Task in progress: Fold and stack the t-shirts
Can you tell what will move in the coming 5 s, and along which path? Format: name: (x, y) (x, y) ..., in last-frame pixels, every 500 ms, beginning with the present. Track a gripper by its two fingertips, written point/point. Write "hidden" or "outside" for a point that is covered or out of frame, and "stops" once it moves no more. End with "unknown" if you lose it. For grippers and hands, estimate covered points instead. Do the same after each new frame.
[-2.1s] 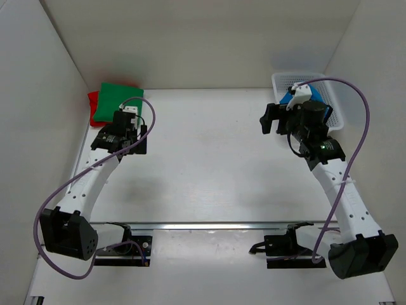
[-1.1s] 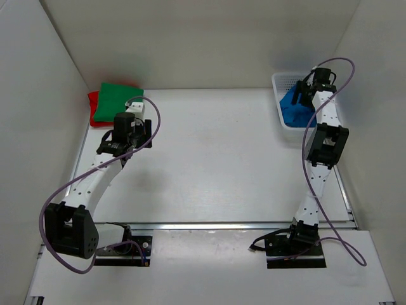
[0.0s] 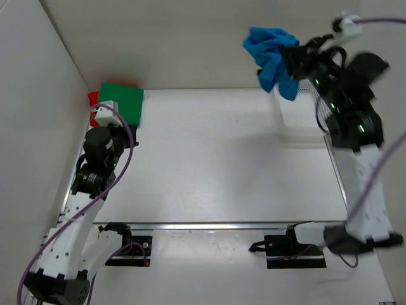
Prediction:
blue t-shirt: (273, 60) (223, 152) (222, 170) (225, 170) (218, 162) (194, 147) (201, 159) (204, 159) (204, 149) (193, 125) (190, 141)
robot's left gripper: (138, 122)/(138, 122) (133, 129)/(134, 129) (162, 159)/(172, 158) (203, 182)/(213, 181) (220, 188)/(220, 188) (156, 140)/(161, 138) (155, 173)/(167, 172) (158, 196)/(168, 195) (158, 144)/(158, 144) (85, 55)/(85, 55) (104, 57)/(104, 57)
robot's right gripper: (285, 48)/(286, 48) (214, 105)/(215, 105) (232, 144)/(239, 144) (247, 153)/(258, 153) (249, 154)/(249, 154) (251, 114)/(251, 114) (254, 134)/(254, 134) (257, 137)/(257, 137) (270, 122)/(270, 122) (316, 98)/(316, 98) (287, 109)/(287, 109)

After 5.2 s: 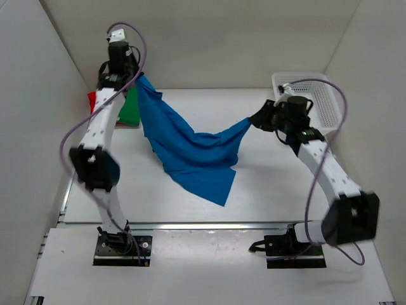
blue t-shirt: (189, 148) (189, 142) (189, 142) (190, 142) (188, 136) (182, 134) (172, 143) (165, 150) (165, 152) (164, 152) (185, 138)
robot's left gripper: (134, 69)/(139, 68) (179, 143)/(188, 142) (191, 184)/(202, 183) (214, 188)/(214, 188) (182, 126)/(182, 126) (135, 98)/(135, 98) (121, 112)/(121, 112) (137, 155)/(137, 155) (139, 169)/(139, 169) (140, 169)/(140, 169) (134, 130)/(134, 130)
robot's right gripper: (250, 120)/(253, 120) (249, 136)/(253, 137) (251, 145)/(255, 146) (257, 144)/(261, 145) (251, 161)/(255, 161) (222, 174)/(226, 175) (210, 135)/(215, 135) (185, 166)/(188, 164) (180, 166)/(184, 163) (180, 163)/(180, 163) (219, 116)/(219, 116)

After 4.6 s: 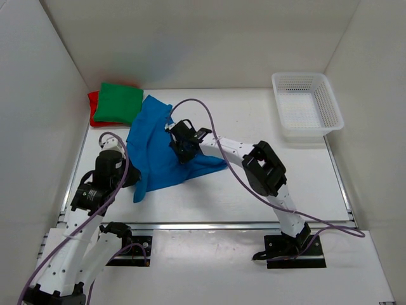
blue t-shirt: (164, 152) (192, 133) (188, 125) (198, 96) (203, 84) (205, 126) (211, 160) (211, 153) (212, 152) (212, 153) (209, 155)
robot's left gripper: (140, 168)/(140, 168) (126, 111)/(126, 111) (67, 60)/(67, 60) (125, 55)/(125, 55) (108, 46)/(108, 46) (149, 176)/(149, 176) (157, 187)/(157, 187) (153, 162)/(153, 162) (157, 142)/(163, 138) (163, 180)/(169, 178) (157, 179)/(160, 179)
robot's right gripper: (182, 162)/(182, 161) (238, 106)/(238, 106) (318, 85)/(318, 85) (266, 72)/(266, 72) (275, 53)/(275, 53) (261, 166)/(261, 166) (265, 188)/(265, 188) (269, 176)/(269, 176) (271, 165)/(274, 167) (274, 177)/(277, 178) (270, 187)/(270, 187)

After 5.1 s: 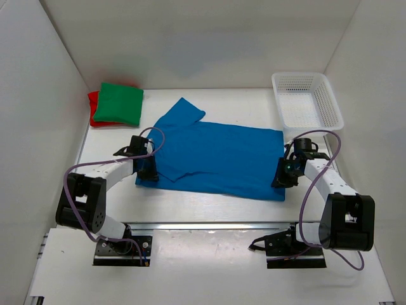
blue t-shirt: (208, 156) (206, 156) (205, 156) (203, 156) (201, 160) (200, 161) stops
robot's left gripper: (154, 179)/(157, 179) (145, 185)/(148, 185) (153, 165)/(155, 164) (148, 181)/(148, 181) (146, 191)/(146, 191) (142, 147)/(152, 145) (153, 114)/(164, 112) (156, 118)/(162, 117) (160, 122)/(160, 122) (158, 125)/(158, 125) (146, 118)/(146, 118)
robot's right gripper: (272, 186)/(274, 186) (266, 172)/(268, 172) (252, 167)/(253, 167) (244, 167)/(245, 167) (240, 170)/(242, 170) (245, 152)/(251, 152) (253, 139)/(262, 140) (254, 134)/(268, 137) (253, 132)/(266, 136) (261, 132)/(261, 132) (262, 134)/(262, 134)

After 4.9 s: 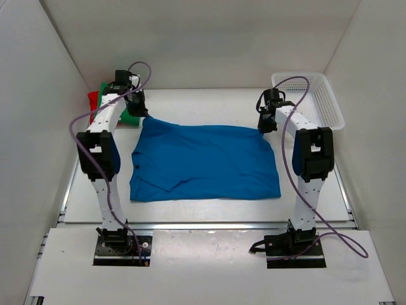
blue t-shirt: (202, 161) (204, 174) (204, 176) (205, 176) (205, 176) (217, 154) (212, 154) (208, 153) (207, 153) (208, 156) (209, 156)
robot's left gripper: (148, 116)/(148, 116) (144, 163)/(144, 163) (143, 171)/(143, 171) (145, 173)/(150, 173) (160, 182)/(163, 181) (179, 134)/(182, 134) (189, 121)/(190, 120) (185, 117)/(188, 115) (197, 179)/(202, 179) (186, 204)/(191, 204) (193, 198)/(198, 197)
robot's right gripper: (262, 133)/(262, 133) (267, 160)/(267, 160) (269, 169)/(269, 169) (264, 163)/(283, 169) (259, 163)/(259, 163) (257, 171)/(257, 171) (231, 193)/(231, 193) (225, 182)/(226, 182) (226, 190)/(226, 190) (231, 204)/(231, 204) (234, 196)/(239, 195)

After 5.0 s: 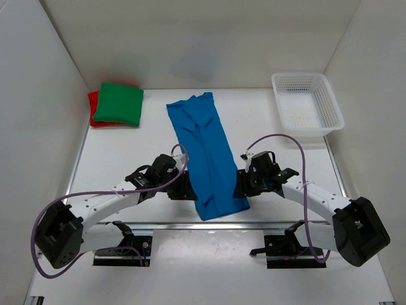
blue t-shirt: (209, 156) (209, 156) (209, 159) (207, 165) (202, 142) (202, 142) (202, 142) (201, 147) (200, 163) (200, 151) (201, 141)
robot's left gripper: (193, 198)/(198, 197) (194, 214)/(203, 213) (198, 214)/(198, 214) (185, 219)/(185, 219) (179, 147)/(184, 145) (173, 169)/(183, 164) (176, 180)/(186, 175) (185, 174)/(185, 174) (178, 206)/(178, 206) (179, 147)/(180, 146) (169, 139)/(176, 131)
robot's right gripper: (234, 196)/(239, 195) (241, 199)/(253, 198) (243, 208)/(243, 208) (240, 216)/(240, 216) (225, 140)/(227, 140) (239, 156)/(248, 157) (225, 170)/(235, 172) (226, 172)/(226, 172) (226, 205)/(226, 205) (223, 139)/(223, 139) (230, 133)/(242, 137)

